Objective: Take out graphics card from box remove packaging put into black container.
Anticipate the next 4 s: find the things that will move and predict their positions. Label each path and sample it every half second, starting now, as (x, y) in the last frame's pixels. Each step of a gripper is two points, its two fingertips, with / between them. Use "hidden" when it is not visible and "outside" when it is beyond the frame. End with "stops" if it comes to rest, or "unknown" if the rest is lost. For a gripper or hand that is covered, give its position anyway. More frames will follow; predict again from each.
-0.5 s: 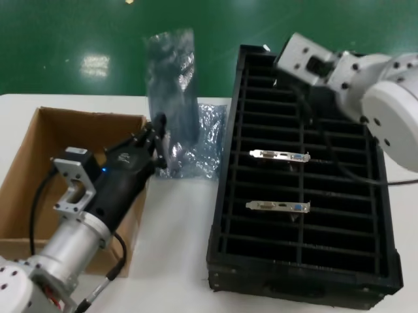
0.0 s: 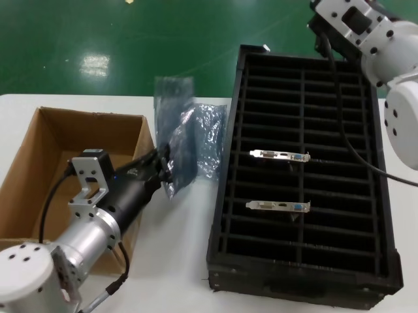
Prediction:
translucent anti-static bag: (176, 134) (179, 150) (182, 167) (183, 181) (183, 192) (182, 198) stops
robot's left gripper: (164, 149)/(167, 149) (177, 163)/(180, 163) (179, 159)/(185, 158) (158, 154)/(182, 154) (105, 107)/(152, 109) (82, 84)/(154, 89) (81, 96)/(154, 102) (77, 115)/(149, 120) (70, 141)/(141, 147)
robot's right gripper: (320, 7)/(323, 4) (329, 12)/(332, 9) (325, 13)/(328, 10) (321, 8)/(326, 2) (310, 6)/outside (286, 31)/outside (261, 84)/(314, 30) (267, 116)/(327, 71) (294, 143)/(361, 112)

